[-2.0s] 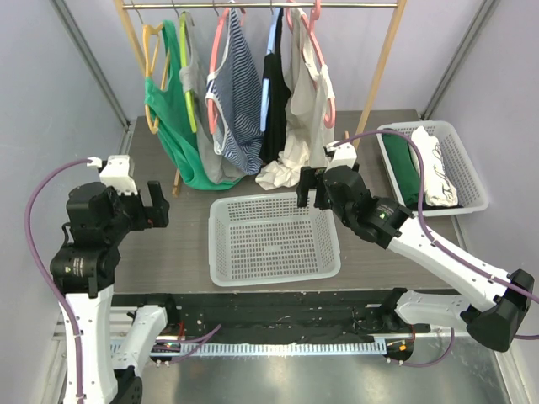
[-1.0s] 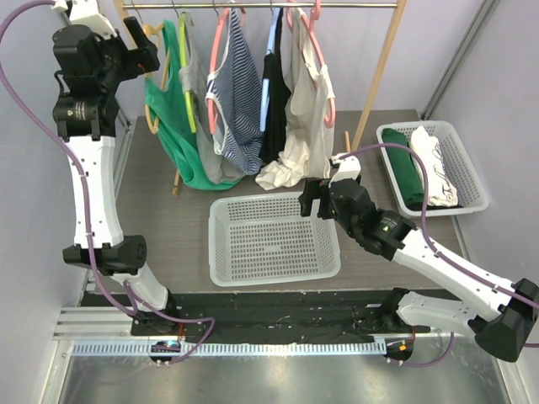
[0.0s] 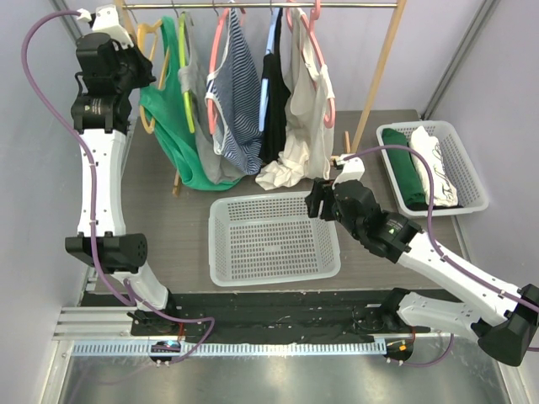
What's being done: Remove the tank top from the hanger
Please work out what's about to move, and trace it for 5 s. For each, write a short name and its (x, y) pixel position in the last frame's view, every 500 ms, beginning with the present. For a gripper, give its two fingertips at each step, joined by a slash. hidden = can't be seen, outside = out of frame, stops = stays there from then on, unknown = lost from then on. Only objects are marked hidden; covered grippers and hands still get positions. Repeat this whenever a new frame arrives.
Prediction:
green tank top: (179, 126) (179, 120) (171, 123) (161, 146) (155, 168) (156, 180) (145, 158) (115, 129) (76, 142) (81, 183) (96, 150)
yellow hanger: (153, 72) (155, 62) (145, 75) (134, 99) (127, 125) (127, 149) (101, 111) (53, 103) (5, 156) (8, 119) (14, 84)
wooden clothes rack with garments: (261, 91) (261, 91) (261, 91) (256, 98) (253, 104) (253, 104) (253, 104) (253, 104) (253, 104) (253, 102) (253, 95)
robot's left gripper: (147, 63)/(148, 63) (146, 49)/(148, 49) (141, 61)/(143, 61) (113, 97)/(114, 98) (125, 118)/(126, 118) (132, 152)/(133, 153) (71, 114)/(73, 114) (32, 71)/(35, 72) outside outside outside
robot's right gripper: (308, 199)/(328, 197) (313, 201)/(321, 200) (305, 199)/(334, 196) (307, 197)/(335, 194) (309, 195)/(338, 192) (305, 195)/(334, 192) (278, 198)/(305, 192) (263, 200)/(287, 192) (250, 189)/(266, 185) (247, 192)/(259, 190) (238, 179)/(250, 180)

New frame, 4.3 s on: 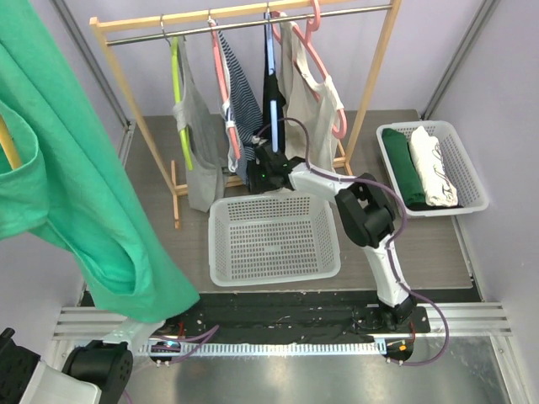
green tank top: (76, 194) (91, 160) (109, 131) (140, 137) (181, 130) (220, 146) (221, 176) (205, 197) (200, 186) (199, 167) (241, 165)
yellow hanger: (7, 130) (12, 95) (20, 62) (48, 56) (76, 46) (107, 47) (133, 81) (148, 123) (134, 100) (135, 52) (234, 72)
wooden clothes rack with garments: (253, 104) (253, 97) (253, 91) stops
robot's left gripper: outside outside outside (2, 60)/(6, 61) (27, 41)/(30, 43) (80, 57)/(83, 59) (122, 92)/(124, 93) (121, 142)/(122, 142) (85, 113)/(86, 113) (117, 50)/(117, 50) (227, 95)/(228, 96)
robot's right gripper: (250, 191)/(262, 189) (240, 184)/(252, 183) (239, 163)/(250, 167) (241, 169)/(258, 172) (254, 157)/(271, 154) (295, 187)/(315, 179) (317, 177)/(340, 177) (313, 164)/(337, 162) (312, 165)/(336, 162) (314, 167)/(338, 164) (317, 165)/(341, 162)

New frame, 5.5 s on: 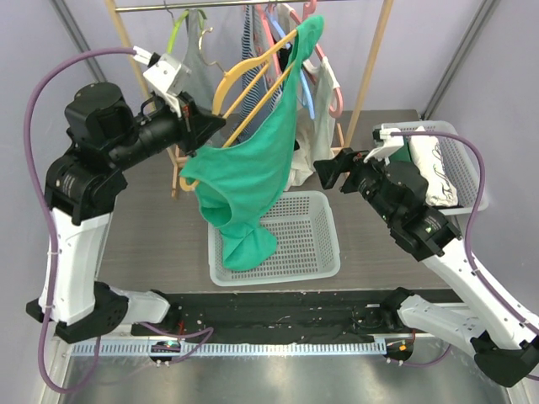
green tank top: (250, 173) (249, 196) (254, 208) (260, 209) (261, 209) (261, 209) (263, 208) (270, 205) (270, 206) (264, 211) (263, 212)
yellow hanger: (244, 103) (243, 148) (252, 169) (259, 171) (260, 170) (260, 170) (261, 169) (270, 171) (264, 175) (256, 179) (255, 179)
robot's left gripper: (224, 118)/(225, 119) (221, 158)/(221, 160) (221, 185)/(222, 186) (235, 176)/(235, 177) (235, 176)/(235, 177) (235, 176)/(235, 177) (235, 176)/(236, 178) (236, 179)/(236, 181) (235, 183)/(236, 185) stops
robot's right gripper: (317, 163)/(342, 160) (329, 159)/(356, 154) (323, 163)/(348, 154) (324, 170)/(343, 164) (315, 167)/(333, 162) (320, 168)/(338, 164) (320, 165)/(320, 165) (359, 160)/(359, 160) (349, 159)/(355, 159) (346, 164)/(363, 163) (327, 177)/(340, 177)

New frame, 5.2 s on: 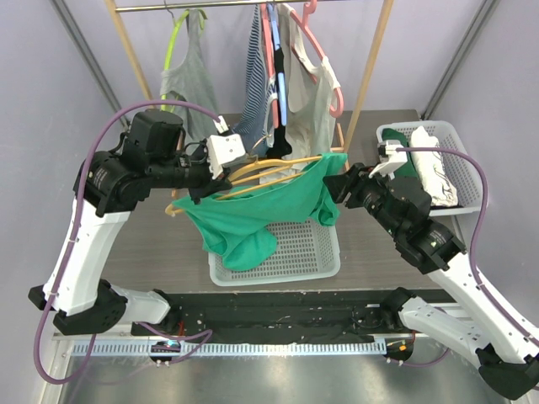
green tank top: (263, 211) (263, 211) (268, 209) (267, 211) (264, 214) (262, 220) (261, 224) (260, 228) (259, 229) (261, 227) (264, 224)
yellow hanger: (255, 178) (255, 179) (257, 179) (263, 174) (270, 167) (278, 172) (283, 178) (281, 191) (276, 200) (294, 206) (314, 208)
robot's left gripper: (232, 184)/(232, 186) (232, 185)/(232, 186) (232, 187)/(232, 188) (233, 188)/(234, 190) (237, 176)/(238, 178) (252, 183)/(252, 184) (265, 180)/(265, 181) (255, 194)/(255, 195) (250, 200)/(250, 201) (242, 172)/(248, 211) (217, 162)/(234, 195)
robot's right gripper: (326, 178)/(340, 177) (328, 172)/(329, 172) (357, 156)/(357, 156) (383, 158)/(383, 158) (350, 177)/(351, 177) (355, 183)/(371, 173) (329, 200)/(342, 183) (335, 195)/(347, 176) (324, 194)/(328, 185) (325, 208)/(326, 206) (347, 212)/(348, 210)

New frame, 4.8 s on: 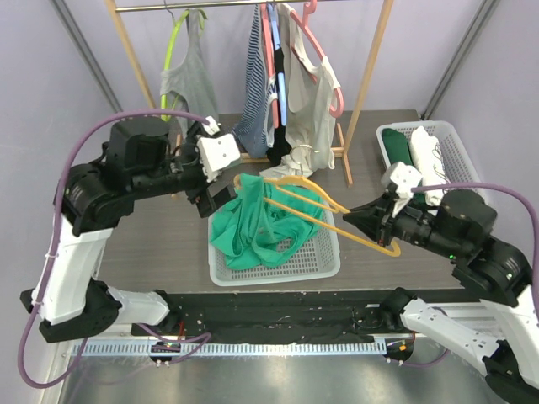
robot's left gripper: (223, 155)/(238, 196) (228, 160)/(244, 185) (234, 160)/(249, 182) (249, 165)/(258, 178) (254, 166)/(254, 166) (226, 146)/(248, 173) (234, 169)/(255, 189) (245, 169)/(258, 181) (253, 177)/(253, 177) (237, 171)/(253, 185) (247, 174)/(260, 186)

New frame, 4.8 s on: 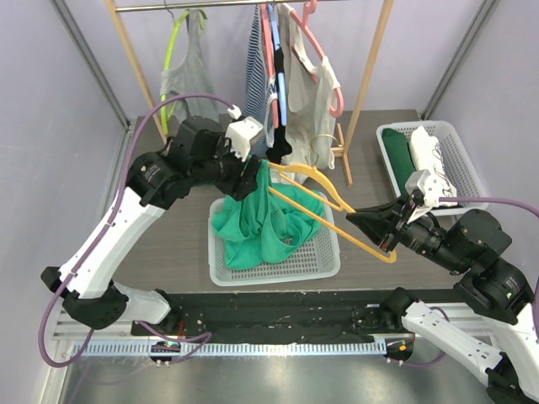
green tank top: (264, 220) (263, 220) (263, 218) (263, 213) (268, 205) (268, 199) (249, 191) (256, 199) (263, 205) (269, 209) (273, 199)
yellow hanger: (318, 201) (318, 203) (318, 202) (321, 205) (357, 202) (393, 197) (372, 192) (340, 209) (331, 220) (343, 227) (363, 201)
robot's left gripper: (241, 173)/(257, 187) (253, 178)/(257, 181) (255, 176)/(255, 176) (243, 153)/(243, 153) (269, 125)/(269, 125) (276, 117)/(276, 117) (212, 96)/(212, 96) (248, 102)/(248, 102) (260, 103)/(260, 103) (263, 98)/(263, 98) (281, 88)/(281, 88)
robot's right gripper: (347, 212)/(348, 210) (346, 214)/(347, 213) (347, 214)/(348, 212) (350, 213)/(351, 212) (387, 227)/(388, 226) (441, 236)/(442, 235) (409, 217)/(410, 216) (369, 212)/(371, 211) (334, 238)/(335, 237) (358, 253)/(359, 252) (392, 222)/(393, 221)

